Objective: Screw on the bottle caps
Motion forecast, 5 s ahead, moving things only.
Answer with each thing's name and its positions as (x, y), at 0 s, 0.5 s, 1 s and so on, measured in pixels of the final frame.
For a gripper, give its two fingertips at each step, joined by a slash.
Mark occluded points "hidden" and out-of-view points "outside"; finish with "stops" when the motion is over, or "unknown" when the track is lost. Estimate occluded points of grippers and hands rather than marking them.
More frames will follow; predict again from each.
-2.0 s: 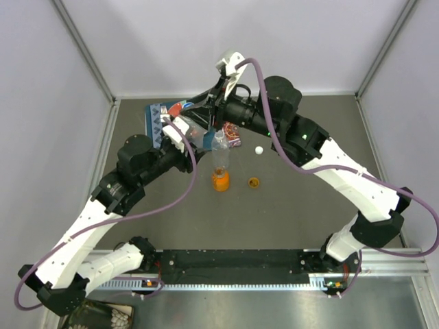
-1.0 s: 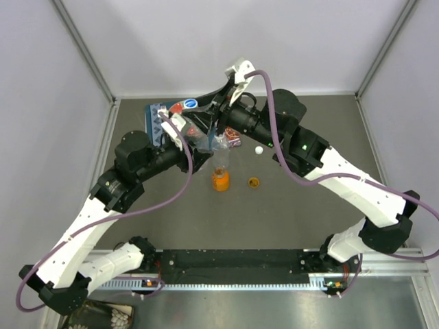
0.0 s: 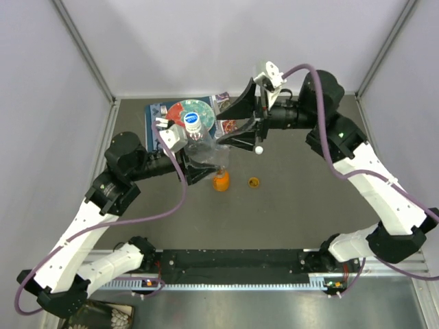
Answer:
large clear bottle with blue-and-white cap: (202, 148) (206, 168) (211, 173) (211, 173) (210, 171) (210, 163) (212, 151) (206, 143) (195, 132) (184, 123) (175, 116)
robot's left gripper: (214, 149)/(220, 166) (226, 175)/(223, 194) (228, 181)/(225, 199) (228, 180)/(225, 199) (227, 177)/(225, 195) (224, 168)/(225, 186) (216, 156)/(223, 171) (208, 148)/(218, 161) (191, 137)/(205, 147) (175, 133)/(191, 141) (171, 130)/(187, 137)
robot's right gripper: (217, 142)/(216, 120) (222, 149)/(207, 128) (219, 152)/(201, 133) (210, 153)/(194, 138) (207, 151)/(201, 145) (205, 145)/(199, 139) (204, 130)/(201, 123) (196, 123)/(195, 116) (184, 109)/(188, 105) (179, 102)/(186, 100) (170, 102)/(188, 95)

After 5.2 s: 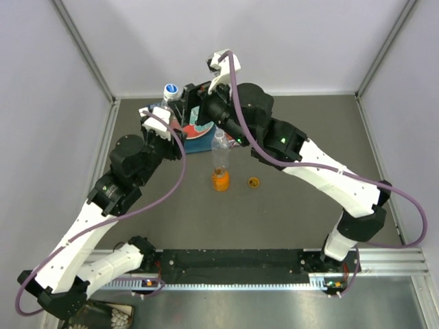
large clear bottle with blue-and-white cap: (172, 114) (193, 126) (207, 156) (210, 165) (210, 167) (211, 169) (210, 166) (211, 161) (212, 155) (212, 145) (210, 141)
robot's left gripper: (170, 126)/(187, 133) (194, 130)/(207, 142) (227, 169)/(225, 187) (229, 181)/(222, 198) (229, 180)/(224, 197) (229, 180)/(223, 198) (228, 177)/(224, 194) (224, 166)/(225, 184) (221, 159)/(225, 175) (217, 149)/(224, 163) (213, 146)/(221, 159)
robot's right gripper: (168, 105)/(192, 95) (211, 134)/(220, 117) (232, 136)/(226, 114) (233, 134)/(217, 114) (228, 147)/(211, 128) (213, 145)/(200, 133) (210, 144)/(203, 137) (203, 141)/(197, 136) (206, 137)/(201, 132) (201, 123)/(198, 117) (200, 120)/(199, 114)

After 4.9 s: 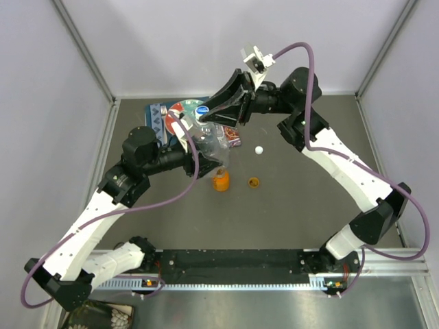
large clear bottle with blue-and-white cap: (211, 142) (207, 138) (203, 136) (199, 134) (198, 133) (198, 132) (196, 133) (196, 133) (189, 126) (185, 124) (185, 124)
robot's left gripper: (213, 147)/(221, 160) (207, 143)/(217, 155) (203, 141)/(214, 152) (201, 140)/(212, 152) (200, 141)/(212, 152) (200, 140)/(211, 152) (198, 141)/(210, 152) (198, 141)/(210, 152) (187, 131)/(201, 139) (179, 132)/(194, 139) (195, 132)/(207, 142)
robot's right gripper: (200, 121)/(198, 114) (195, 117)/(195, 111) (193, 115)/(194, 109) (192, 115)/(193, 108) (192, 116)/(193, 110) (192, 116)/(193, 110) (191, 116)/(192, 110) (190, 116)/(192, 111) (178, 108)/(182, 104) (179, 108)/(193, 103) (210, 133)/(222, 110)

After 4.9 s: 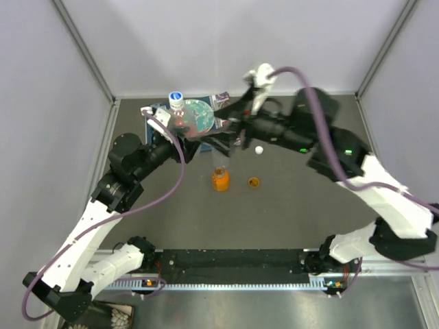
large clear bottle with blue-and-white cap: (183, 120) (197, 150) (205, 168) (205, 168) (206, 167) (201, 153) (196, 139) (198, 148) (202, 165) (203, 169) (204, 165)
robot's left gripper: (191, 129)/(204, 138) (223, 173)/(221, 190) (224, 177)/(221, 193) (224, 177)/(221, 193) (224, 174)/(222, 191) (216, 155)/(221, 169) (198, 145)/(209, 156) (208, 150)/(215, 165) (221, 174)/(219, 191) (222, 178)/(219, 194) (221, 172)/(221, 189)
robot's right gripper: (201, 135)/(214, 114) (219, 143)/(213, 116) (213, 143)/(200, 126) (205, 146)/(194, 132) (201, 145)/(196, 139) (195, 129)/(196, 123) (188, 119)/(195, 114) (204, 125)/(216, 102) (215, 155)/(205, 128) (201, 150)/(190, 135) (196, 146)/(193, 142)

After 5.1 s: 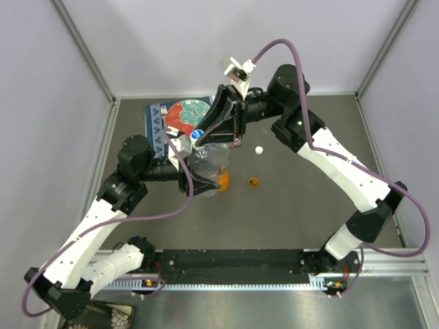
large clear bottle with blue-and-white cap: (204, 164) (197, 143) (188, 132) (190, 140) (197, 163) (198, 166) (198, 156) (190, 135) (186, 133) (194, 152) (198, 158)
robot's left gripper: (219, 168)/(221, 184) (201, 147)/(211, 159) (186, 137)/(199, 146) (205, 143)/(213, 158) (217, 169)/(216, 186) (217, 171)/(216, 188) (214, 161)/(217, 177) (194, 142)/(205, 153) (189, 139)/(202, 149) (209, 155)/(214, 170) (213, 163)/(216, 179)
robot's right gripper: (195, 143)/(193, 139) (186, 122)/(189, 117) (178, 114)/(193, 105) (216, 132)/(223, 110) (194, 147)/(188, 127) (189, 146)/(185, 139) (186, 138)/(184, 131) (177, 116)/(183, 111) (181, 112)/(201, 96) (208, 135)/(210, 106) (201, 148)/(194, 124)

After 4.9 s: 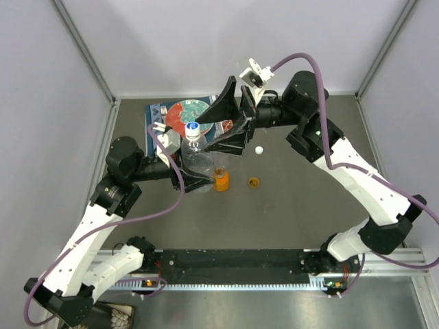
large clear bottle with blue-and-white cap: (198, 158) (198, 157) (196, 158) (185, 159) (157, 174) (141, 174) stops
robot's left gripper: (213, 163)/(216, 179) (213, 161)/(216, 177) (209, 161)/(214, 182) (178, 158)/(193, 184) (111, 126)/(144, 154) (109, 121)/(143, 142) (113, 121)/(146, 141) stops
robot's right gripper: (202, 149)/(196, 124) (188, 148)/(182, 132) (184, 143)/(182, 136) (175, 143)/(174, 136) (134, 167)/(135, 161) (118, 165)/(120, 158) (121, 169)/(123, 163) (124, 172)/(126, 167) (124, 176)/(127, 166) (123, 179)/(127, 165) (123, 183)/(128, 164)

